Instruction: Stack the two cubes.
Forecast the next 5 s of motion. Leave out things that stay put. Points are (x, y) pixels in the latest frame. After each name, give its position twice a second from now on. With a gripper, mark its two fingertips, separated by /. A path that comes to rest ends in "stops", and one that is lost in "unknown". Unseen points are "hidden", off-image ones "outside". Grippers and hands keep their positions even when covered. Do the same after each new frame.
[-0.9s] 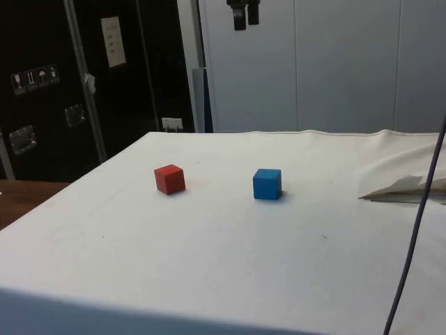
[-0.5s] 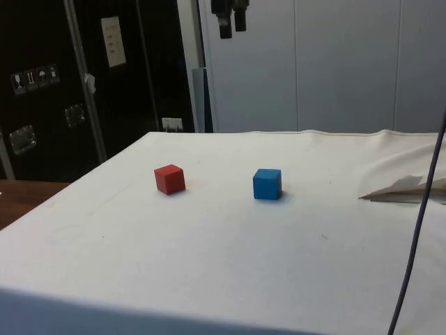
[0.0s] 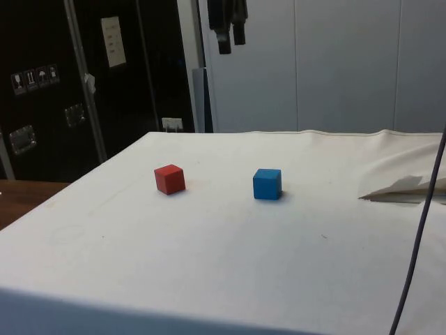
blue cube: (267, 184) (267, 184) (267, 184) (267, 184) (267, 184) (267, 184) (267, 184) (268, 183) (263, 173) (244, 153) (221, 137)
black robot gripper: (225, 52)/(240, 43) (231, 79)/(245, 67) (247, 108)/(259, 94) (259, 133)/(269, 118) (263, 154)/(274, 138) (262, 169)/(273, 153) (261, 185)/(272, 167) (262, 188)/(271, 172) (257, 181)/(265, 167) (238, 160)/(247, 147) (214, 144)/(224, 131)

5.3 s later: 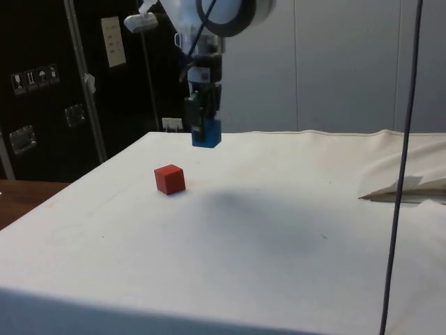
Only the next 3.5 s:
blue cube: (206, 133) (184, 133) (167, 138) (164, 147) (163, 155) (164, 158) stops
black robot gripper: (199, 140)/(210, 128) (176, 140)/(188, 128) (158, 144)/(171, 133) (156, 154)/(169, 142) (155, 161)/(168, 149) (155, 164)/(169, 152) (156, 165)/(170, 153) (153, 164)/(172, 148)

